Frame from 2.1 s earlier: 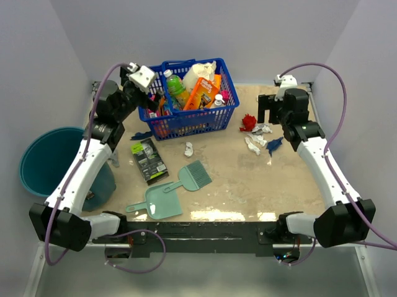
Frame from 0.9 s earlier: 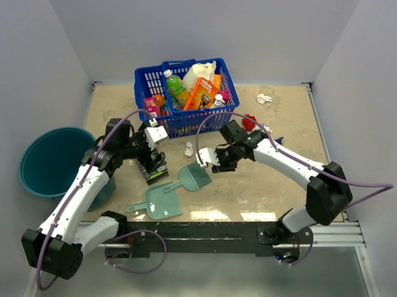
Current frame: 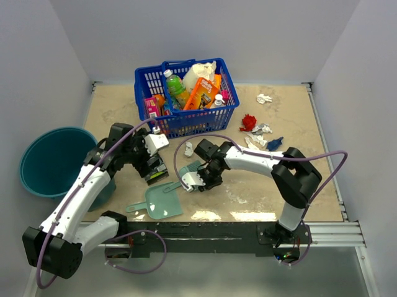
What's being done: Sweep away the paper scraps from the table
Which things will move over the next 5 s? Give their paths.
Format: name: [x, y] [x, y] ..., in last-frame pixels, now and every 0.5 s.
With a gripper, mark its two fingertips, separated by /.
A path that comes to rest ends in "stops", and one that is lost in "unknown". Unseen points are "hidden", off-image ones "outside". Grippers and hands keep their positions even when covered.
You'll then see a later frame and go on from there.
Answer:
green hand brush: [192, 177] [192, 177] [195, 179] [203, 175] [201, 167] [194, 155] [193, 147] [194, 108] [183, 70] [178, 65] [177, 69]
robot's left gripper: [146, 148]/[156, 167] [146, 149]/[156, 169] [145, 145]/[156, 165] [162, 136]/[168, 159] [177, 147]/[179, 166] [185, 145]/[187, 156] [190, 145]/[190, 147] [185, 92]/[186, 94] [170, 63]/[171, 63] [166, 60]/[167, 59] [161, 61]/[168, 61]
robot's right gripper: [208, 189]/[206, 186] [207, 186]/[204, 181] [211, 184]/[211, 184] [212, 164]/[212, 164] [203, 152]/[203, 152] [194, 143]/[194, 143] [193, 138]/[193, 137] [214, 102]/[219, 97] [186, 107]/[191, 99] [171, 108]/[174, 104] [173, 105]/[173, 105]

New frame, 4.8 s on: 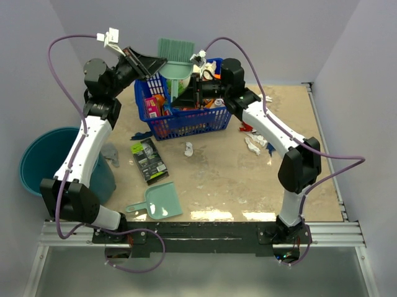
green hand brush: [176, 64] [180, 82] [186, 104] [182, 103] [180, 100] [176, 91] [172, 82] [175, 87] [189, 104] [184, 117] [183, 127]
robot's left gripper: [165, 59]/[166, 59] [158, 79]/[166, 92] [164, 87]/[167, 105] [178, 98]/[178, 110] [181, 107]/[181, 107] [174, 98]/[174, 98] [174, 88]/[174, 88] [174, 94]/[177, 100] [164, 91]/[170, 115] [181, 112]/[181, 124] [182, 122]/[182, 123]
robot's right gripper: [172, 105]/[172, 104] [197, 115]/[197, 115] [211, 127]/[211, 127] [206, 118]/[206, 118] [205, 121]/[205, 116] [213, 104]/[218, 98] [202, 99]/[204, 95] [202, 101]/[202, 101] [217, 115]/[217, 115] [210, 120]/[210, 119] [208, 120]/[210, 107]

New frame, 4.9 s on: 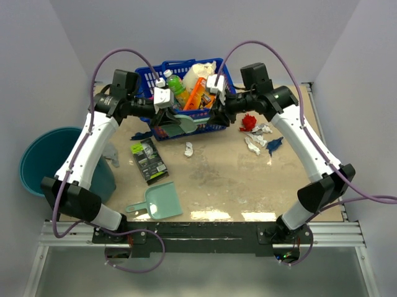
green hand brush: [182, 125] [190, 139] [190, 136] [191, 135] [191, 134] [210, 123] [219, 122] [221, 123] [223, 121] [231, 120] [239, 116]
green dustpan: [159, 202] [159, 202] [159, 202] [159, 202] [159, 202] [159, 202] [159, 202] [161, 202] [176, 206] [198, 190] [203, 183]
robot's left gripper: [181, 120]/[181, 121] [187, 133]/[187, 134] [188, 128]/[188, 129] [188, 128]/[188, 129] [188, 126]/[188, 128] [166, 138]/[169, 153] [144, 188]/[143, 196] [145, 198]/[144, 203] [163, 201]/[162, 203] [185, 186]/[185, 186] [187, 176]/[188, 185]
robot's right gripper: [208, 122]/[209, 113] [211, 115]/[212, 105] [213, 122]/[214, 114] [209, 125]/[209, 121] [209, 124]/[209, 123] [233, 115]/[233, 115] [236, 118]/[236, 117] [237, 119]/[237, 118] [238, 118]/[239, 118] [245, 117]/[245, 117] [253, 113]/[253, 113]

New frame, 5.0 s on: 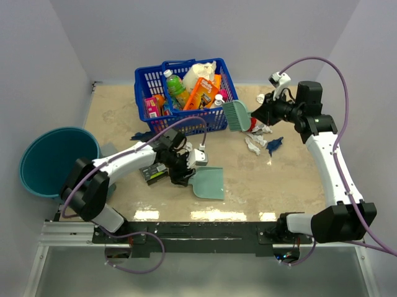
green hand brush: [239, 116] [237, 119] [237, 119] [237, 119] [238, 119] [238, 119] [265, 112] [296, 127] [271, 156] hidden hidden
green dustpan: [203, 183] [204, 183] [204, 183] [204, 183] [206, 187] [206, 189] [205, 188] [204, 176] [203, 171] [204, 172] [204, 176]
blue paper scrap: [274, 145] [274, 145] [274, 145] [274, 145] [274, 145] [274, 145] [274, 145] [274, 145] [255, 167] [257, 169] [260, 166]
long white paper scrap: [252, 146] [252, 146] [252, 146] [252, 146] [252, 146] [252, 146] [252, 146] [252, 146] [236, 147] stops
long white paper scrap: [257, 139] [257, 139] [257, 139] [257, 139] [257, 139] [257, 139] [257, 139] [257, 139] [249, 143] stops
robot's left gripper: [187, 176]/[187, 185] [182, 173]/[180, 188] [182, 174]/[180, 187] [183, 179]/[182, 186] [184, 182]/[183, 190] [186, 184]/[185, 190] [184, 183]/[184, 188] [182, 176]/[183, 181] [182, 172]/[183, 177] [183, 172]/[184, 177] [182, 177]/[183, 182]
robot's right gripper: [253, 113]/[253, 113] [251, 118]/[252, 117] [252, 118]/[252, 118] [252, 118]/[252, 117] [252, 118]/[253, 117] [253, 118]/[253, 117] [276, 110]/[276, 110] [295, 119]/[295, 119] [267, 151]/[267, 150] [284, 104]/[284, 103] [273, 87]/[273, 86]

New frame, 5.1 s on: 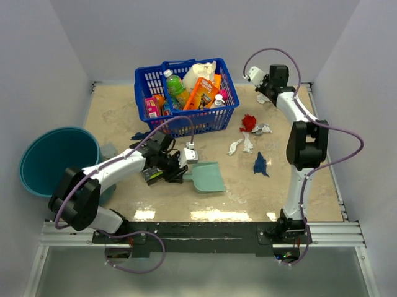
green hand brush: hidden [264, 134] [256, 135] [259, 137] [255, 143] [255, 145] [254, 148] [248, 156] [234, 168] [225, 171] [226, 162]
green dustpan: [204, 177] [205, 172] [199, 164] [200, 164] [203, 167] [203, 168] [203, 169] [197, 179] [199, 183] [202, 173] [204, 164]
red paper scrap: [248, 123] [241, 134] [225, 156] [224, 159] [221, 160] [215, 162] [209, 164] [203, 175] [201, 182] [199, 176] [199, 168]
blue paper scrap: [261, 165] [261, 165] [262, 174] stops
long white paper scrap: [234, 147] [231, 149] [225, 168] [226, 171] [224, 172] [216, 175] [208, 177] [198, 188] [201, 192] [207, 183] [207, 176]
long white paper scrap: [247, 144] [247, 149] [246, 166] [246, 166] [245, 166] [244, 166] [242, 166] [234, 169] [218, 174] [207, 171] [205, 162]
grey paper scrap: [259, 129] [259, 143] [260, 153] [256, 154] [246, 159] [233, 170] [220, 181] [220, 191] [223, 200] stops
small white paper ball: [267, 129] [269, 143] [270, 155] stops
crumpled white paper scrap: [264, 98] [254, 129] [228, 146] [228, 147] [225, 148] [219, 151] [212, 155] [209, 166] [207, 172] [203, 166] [201, 159]
robot's left gripper: [182, 177]/[183, 181] [184, 173]/[184, 178] [177, 165]/[179, 170] [177, 168]/[178, 173] [187, 166]/[189, 170] [191, 162]/[193, 167] [182, 166]/[183, 171] [172, 171]/[172, 176] [176, 177]/[176, 182] [184, 175]/[184, 180] [181, 167]/[183, 172]
robot's right gripper: [271, 89]/[271, 89] [268, 120]/[268, 120] [259, 132]/[260, 132] [265, 134]/[265, 134] [243, 138]/[243, 138] [240, 135]/[240, 135] [260, 141]/[260, 140] [258, 145]/[259, 145] [239, 164]/[240, 164] [236, 160]/[236, 160] [240, 151]/[240, 151]

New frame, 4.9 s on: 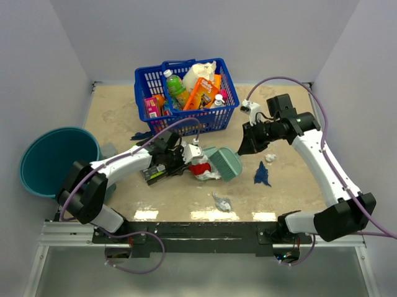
green hand brush: [227, 163] [222, 158] [223, 137] [224, 130] [225, 127] [244, 113] [268, 121] [266, 131] [260, 133] [253, 136] [244, 136]
green dustpan: [203, 164] [205, 164] [208, 163] [209, 161] [209, 159] [207, 158] [208, 143] [196, 132] [172, 126] [148, 120] [130, 120]
red paper scrap: [199, 168] [199, 167] [199, 166] [201, 165] [203, 163] [201, 164] [200, 149] [187, 140] [166, 137] [144, 134] [128, 134]
long white paper scrap: [207, 176] [207, 174] [210, 171] [211, 170] [212, 170] [210, 171] [211, 156] [200, 147] [179, 141] [159, 136] [144, 133]
long white paper scrap: [205, 162] hidden [213, 164] [211, 160] [208, 156] [205, 156] [205, 140] [191, 131] [168, 126] [144, 122] [126, 123]
crumpled white paper scrap: [201, 160] [204, 158] [208, 157] [208, 154] [207, 151] [205, 151] [206, 135] [192, 126] [166, 121] [140, 116] [121, 118]
robot's left gripper: [181, 169]/[182, 173] [184, 167]/[186, 172] [184, 167]/[186, 171] [184, 164]/[186, 169] [185, 163]/[186, 168] [182, 164]/[183, 169] [181, 150]/[182, 155] [168, 142]/[170, 148] [145, 134]/[148, 140] [119, 140]/[124, 145] [105, 149]/[111, 153]
robot's right gripper: [240, 152]/[240, 152] [239, 147]/[239, 147] [244, 130]/[244, 130] [247, 123]/[247, 123] [249, 116]/[249, 116] [263, 109]/[263, 109] [280, 118]/[280, 118] [278, 126]/[278, 126] [275, 131]/[275, 131] [266, 131]/[266, 131] [255, 130]/[256, 130]

